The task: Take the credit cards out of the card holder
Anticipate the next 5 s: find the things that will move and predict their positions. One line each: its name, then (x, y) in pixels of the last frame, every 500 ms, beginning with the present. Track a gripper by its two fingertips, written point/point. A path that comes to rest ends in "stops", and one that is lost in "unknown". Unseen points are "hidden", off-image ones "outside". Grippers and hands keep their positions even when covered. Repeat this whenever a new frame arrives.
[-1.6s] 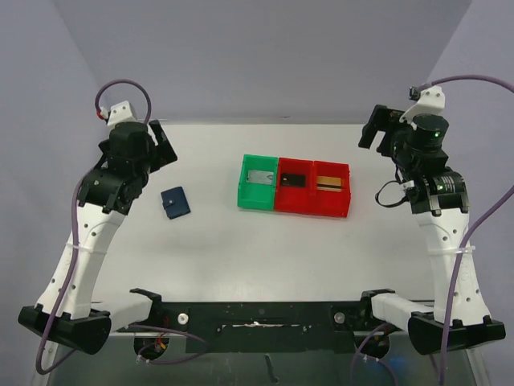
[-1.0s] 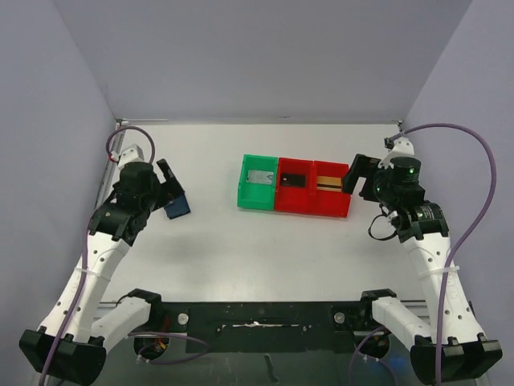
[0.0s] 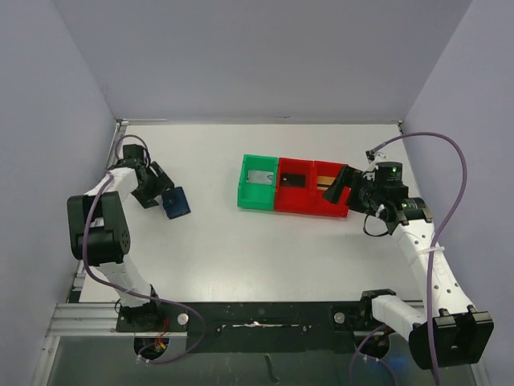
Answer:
navy blue card holder: (175, 203) (202, 218) (229, 234) (253, 246) (271, 256) stops
robot's left gripper: (160, 203)/(173, 191) (181, 206)/(188, 202) (215, 226)/(222, 223) (256, 250)/(265, 249) (251, 253)/(266, 251) (259, 255)/(269, 254) (263, 257)/(268, 257) (263, 258)/(268, 257) (267, 249)/(279, 249) (266, 254)/(273, 254) (265, 255)/(271, 255)
robot's right gripper: (324, 195)/(348, 203) (323, 195)/(346, 204) (320, 199)/(342, 208) (314, 205)/(332, 217) (298, 227)/(314, 238) (281, 245)/(294, 254) (278, 243)/(286, 249) (281, 245)/(281, 246) stops

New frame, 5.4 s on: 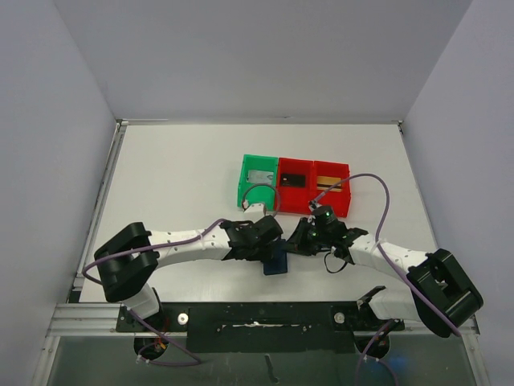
navy blue card holder: (275, 257) (275, 257) (276, 257) (277, 257) (281, 255) (285, 254) (279, 257) (274, 258) stops
green and red three-bin tray: (294, 186) (294, 186) (294, 186) (294, 186) (294, 186) (294, 186) (294, 186) (294, 186) (293, 187) (286, 189) (284, 190)
silver credit card: (260, 177) (260, 177) (260, 177) (260, 177) (260, 177) (260, 177) (260, 177) (260, 177) (259, 178) (251, 183) (249, 184)
robot's left gripper: (262, 255)/(267, 254) (252, 257)/(260, 256) (258, 256)/(262, 256) (261, 255)/(261, 255) (268, 249)/(268, 249) (277, 246)/(277, 246) (254, 259)/(254, 259) (246, 261)/(246, 261) stops
robot's right gripper: (284, 248)/(284, 248) (284, 248)/(285, 248) (284, 247)/(284, 248) (283, 245)/(291, 249) (280, 240)/(292, 245) (294, 227)/(310, 235) (298, 203)/(316, 210) (269, 189)/(286, 191) (270, 195)/(276, 195) (263, 201)/(268, 200) (263, 202)/(279, 201)

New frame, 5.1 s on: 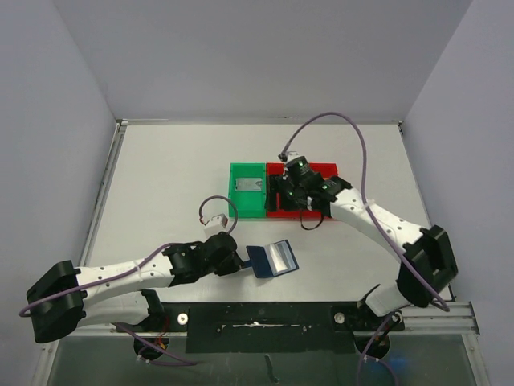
robot's left gripper: (243, 264)/(243, 264) (242, 266)/(242, 266) (241, 267)/(241, 267) (241, 268)/(241, 268) (239, 268)/(244, 266) (244, 272)/(255, 267) (268, 257)/(268, 257) (264, 261)/(264, 261) stops
robot's right gripper: (266, 207)/(283, 206) (271, 244)/(285, 246) (267, 253)/(280, 254) (256, 257)/(265, 257) (254, 263)/(261, 264) (265, 261)/(268, 263) (267, 257)/(269, 258) (273, 254)/(276, 255) (291, 248)/(300, 250) (292, 253)/(298, 254) (291, 255)/(295, 256)

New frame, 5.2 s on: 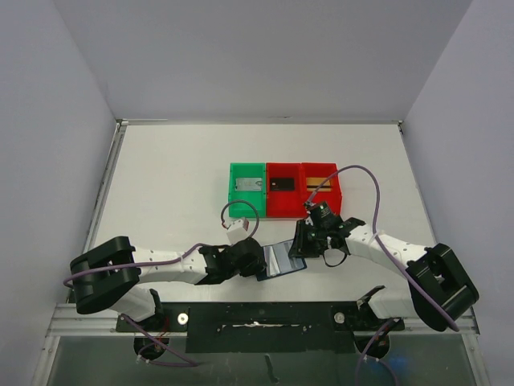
robot's left gripper: (266, 264)/(266, 264) (266, 265)/(266, 265) (266, 265)/(266, 265) (255, 263)/(255, 263) (266, 256)/(270, 255) (269, 259)/(274, 258) (264, 266)/(267, 265) stops
robot's right gripper: (290, 255)/(294, 256) (286, 253)/(289, 254) (274, 251)/(278, 251) (266, 254)/(271, 255) (277, 238)/(287, 241) (283, 241)/(291, 246) (278, 248)/(282, 250) (276, 255)/(280, 256) (273, 260)/(277, 260) (273, 259)/(273, 259) (277, 255)/(277, 255)

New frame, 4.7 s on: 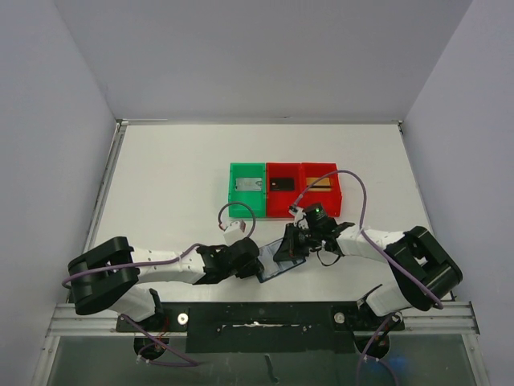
robot's left gripper: (261, 268)/(262, 267) (265, 266)/(266, 266) (265, 266)/(266, 266) (266, 266)/(267, 265) (268, 266)/(268, 265) (266, 265)/(267, 265) (270, 256)/(277, 254) (275, 263)/(276, 262) (280, 262)/(280, 262) (279, 262)/(279, 262) (265, 264)/(265, 264)
robot's right gripper: (274, 258)/(274, 258) (279, 255)/(280, 256) (277, 261)/(278, 261) (280, 259)/(280, 259) (286, 260)/(286, 260) (292, 263)/(292, 263) (291, 262)/(291, 262) (291, 262)/(291, 262) (289, 256)/(291, 257) stops

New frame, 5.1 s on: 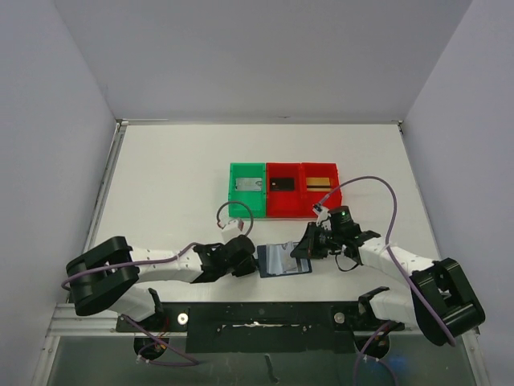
light grey credit card: (289, 257) (282, 234) (274, 212) hidden hidden hidden hidden hidden (252, 186) stops
robot's left gripper: (258, 266)/(259, 266) (250, 263)/(251, 262) (219, 251)/(232, 244) (190, 229)/(207, 220) (168, 218)/(185, 210) (161, 216)/(180, 209) stops
robot's right gripper: (292, 254)/(292, 254) (291, 235)/(291, 235) (279, 214)/(279, 214) (263, 187)/(263, 187) (249, 178)/(249, 178) (253, 179)/(253, 179) (253, 178)/(253, 178) (252, 185)/(253, 181) (250, 186)/(252, 179) (246, 173)/(246, 173) (247, 190)/(247, 190)

